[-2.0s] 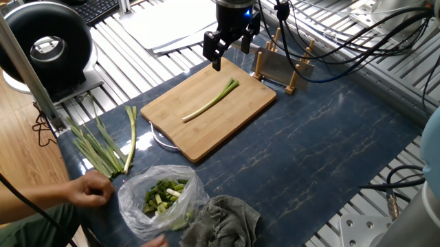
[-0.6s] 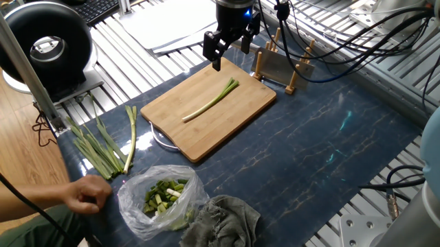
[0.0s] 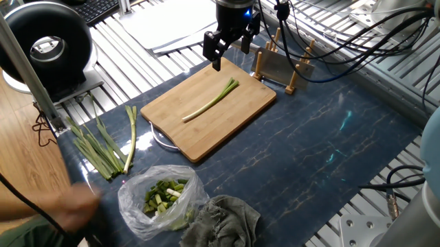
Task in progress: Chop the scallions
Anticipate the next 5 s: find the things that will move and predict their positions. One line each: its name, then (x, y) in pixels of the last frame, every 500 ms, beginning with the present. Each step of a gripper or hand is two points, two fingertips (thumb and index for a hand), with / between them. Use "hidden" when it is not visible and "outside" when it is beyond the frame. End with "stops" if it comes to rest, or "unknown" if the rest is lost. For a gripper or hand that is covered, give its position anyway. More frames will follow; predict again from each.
gripper: (218, 69)/(244, 54) (218, 69)/(244, 54) (234, 65)/(234, 65) (242, 69)/(243, 68) (250, 59)/(251, 58) (262, 44)/(264, 41) (269, 35)/(270, 32) (269, 35)/(270, 32) (264, 42)/(264, 42) (256, 50)/(256, 50) (256, 52)/(261, 46)

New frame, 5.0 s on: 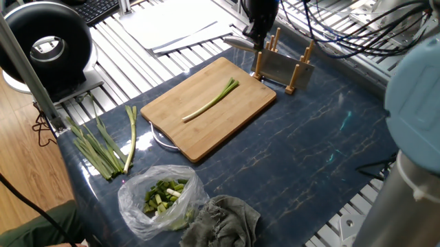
hand on the left: outside (60, 246)/(70, 245) (57, 231)/(67, 224) (93, 208)/(101, 207) (99, 206)/(107, 206) stops
gripper: (255, 52)/(260, 48) (263, 47)/(268, 39) (270, 47)/(273, 39) (272, 53)/(275, 45) (273, 57)/(275, 50) (271, 62)/(274, 54) (267, 65)/(270, 57) (265, 66)/(268, 60) (266, 65)/(269, 60) (267, 63)/(269, 61) (268, 62)/(268, 61)

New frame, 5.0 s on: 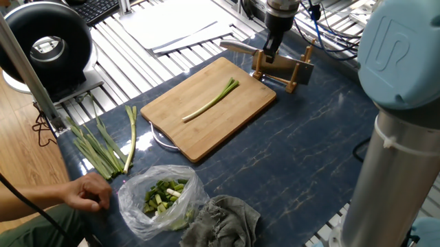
steel cleaver: (274, 63) (272, 54) (267, 36) (257, 43) (245, 48) (240, 57) (241, 58) (240, 54) (235, 58) (235, 63) (235, 67)
gripper: (268, 62)/(268, 61) (267, 53)/(268, 53) (262, 34)/(262, 34) (256, 39)/(257, 38) (241, 45)/(241, 45) (236, 53)/(236, 52) (236, 53)/(236, 53) (235, 50)/(236, 50) (231, 53)/(231, 53) (229, 58)/(229, 58) (229, 63)/(229, 63)

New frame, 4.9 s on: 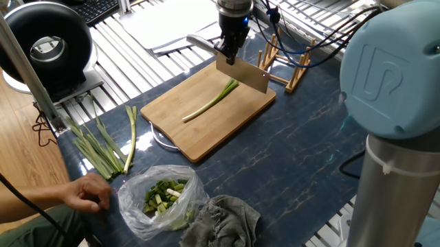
steel cleaver: (235, 67) (235, 69) (238, 71) (237, 74) (232, 72) (225, 67) (224, 64) (226, 64) (226, 66) (227, 68) (228, 69)
gripper: (229, 63)/(230, 63) (230, 66)/(230, 66) (232, 69)/(233, 68) (231, 71)/(231, 71) (226, 70)/(226, 70) (221, 63)/(221, 62) (220, 60)/(220, 60) (221, 61)/(221, 60) (221, 63)/(221, 62) (222, 64)/(222, 64) (224, 66)/(224, 66)

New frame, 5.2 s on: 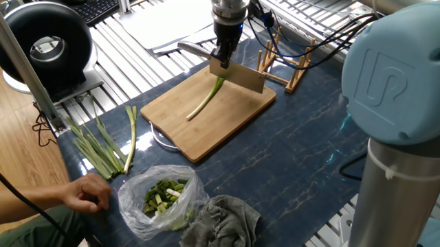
gripper: (223, 67)/(224, 66) (220, 70)/(220, 70) (213, 69)/(213, 69) (224, 59)/(225, 58) (231, 55)/(231, 55) (221, 59)/(222, 58) (212, 62)/(212, 62) (218, 67)/(218, 67) (221, 70)/(221, 69) (222, 72)/(222, 71) (219, 74)/(219, 73)

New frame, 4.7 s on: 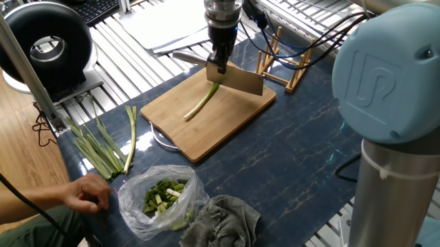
steel cleaver: (226, 75) (226, 75) (225, 70) (223, 65) (220, 70) (219, 74) (217, 78) (215, 80) (214, 79) (209, 71) (214, 73)
trimmed scallion stalk: (208, 97) (207, 97) (205, 92) (205, 89) (200, 93) (198, 97) (196, 100) (196, 101) (196, 101) (196, 104) (200, 104)
hand on the left: (97, 209)/(106, 209) (97, 209)/(106, 209) (97, 209)/(106, 209) (97, 209)/(106, 209) (137, 145)/(141, 138) (164, 124)/(168, 115) (180, 118)/(186, 109) (179, 119)/(185, 110) (180, 119)/(185, 111) (180, 119)/(186, 111) (176, 120)/(181, 111)
gripper: (221, 72)/(221, 72) (218, 73)/(218, 73) (217, 67)/(218, 67) (220, 62)/(220, 61) (217, 65)/(218, 65) (214, 73)/(214, 72) (213, 76)/(213, 75) (211, 78)/(211, 77) (206, 76)/(207, 76) (205, 68)/(205, 68) (207, 70)/(207, 70)

